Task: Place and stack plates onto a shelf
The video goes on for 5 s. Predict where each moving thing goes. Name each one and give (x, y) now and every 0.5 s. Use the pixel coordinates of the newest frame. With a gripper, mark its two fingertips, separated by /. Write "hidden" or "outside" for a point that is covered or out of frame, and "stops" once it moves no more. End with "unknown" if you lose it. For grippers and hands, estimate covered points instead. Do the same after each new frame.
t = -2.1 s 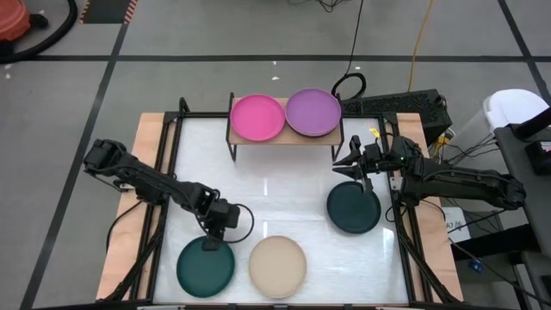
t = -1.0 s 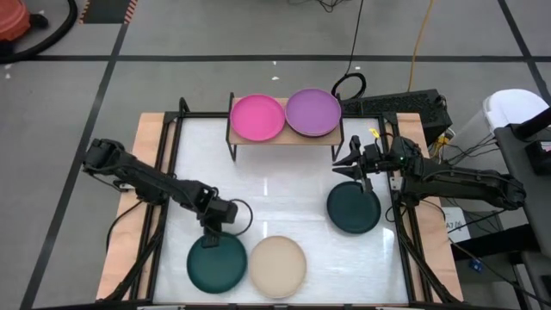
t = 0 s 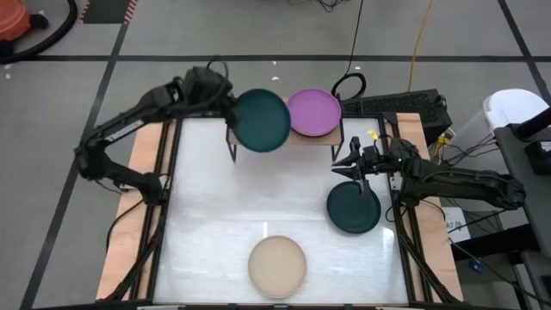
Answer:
robot's left gripper: (238, 101)/(238, 101) (239, 100)/(240, 101) (234, 95)/(239, 99) (241, 82)/(248, 89) (255, 102)/(260, 112) (263, 130)/(267, 139) (267, 128)/(272, 138) stops
robot's right gripper: (332, 169)/(331, 165) (336, 169)/(335, 165) (335, 169)/(335, 165) (334, 171)/(333, 167) (331, 175)/(331, 172) (333, 168)/(334, 165) (331, 168)/(332, 166) (335, 172)/(336, 170) (339, 178)/(341, 175) (339, 187)/(341, 180) (339, 190)/(342, 185)

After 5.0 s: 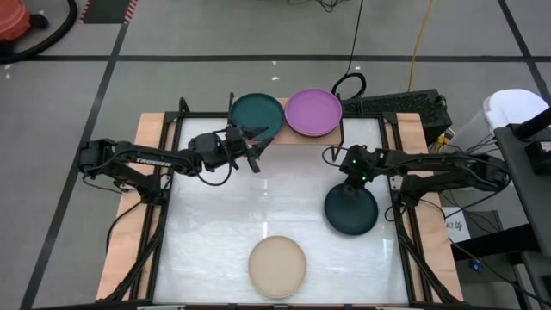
dark green plate: (350, 209) (327, 198) (297, 157) (267, 116) (259, 120) stops
beige plate: (277, 267) (277, 267) (277, 267) (277, 267) (277, 267) (277, 267) (277, 267) (277, 267) (277, 266) (275, 250) (270, 191)
robot's left gripper: (269, 129)/(273, 138) (268, 130)/(273, 139) (242, 115)/(248, 125) (240, 119)/(245, 129) (243, 124)/(248, 135) (248, 133)/(252, 144) (263, 195)/(263, 204) (268, 230)/(267, 240) (271, 230)/(273, 239) (268, 236)/(268, 236) (267, 156)/(267, 156)
robot's right gripper: (339, 190)/(342, 185) (334, 178)/(334, 178) (313, 131)/(313, 131) (279, 89)/(279, 89) (269, 94)/(270, 93) (275, 104)/(276, 99) (304, 144)/(304, 135) (320, 160)/(319, 152) (320, 162)/(319, 153) stops

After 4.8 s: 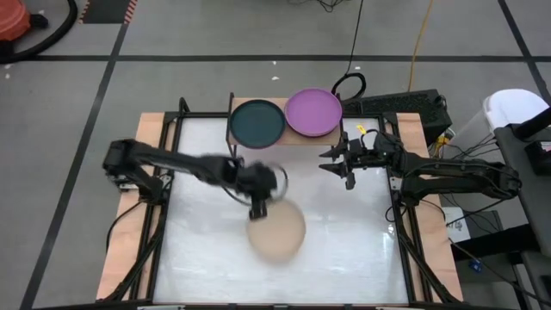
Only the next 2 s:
beige plate: (275, 229) (263, 134) (257, 121) stops
robot's left gripper: (271, 204)/(271, 204) (243, 102)/(243, 102) (235, 97)/(238, 100) (232, 98)/(237, 104) (226, 132)/(228, 140)
robot's right gripper: (319, 165)/(318, 156) (319, 166)/(318, 157) (319, 166)/(318, 157) (326, 163)/(326, 154) (347, 163)/(348, 154)

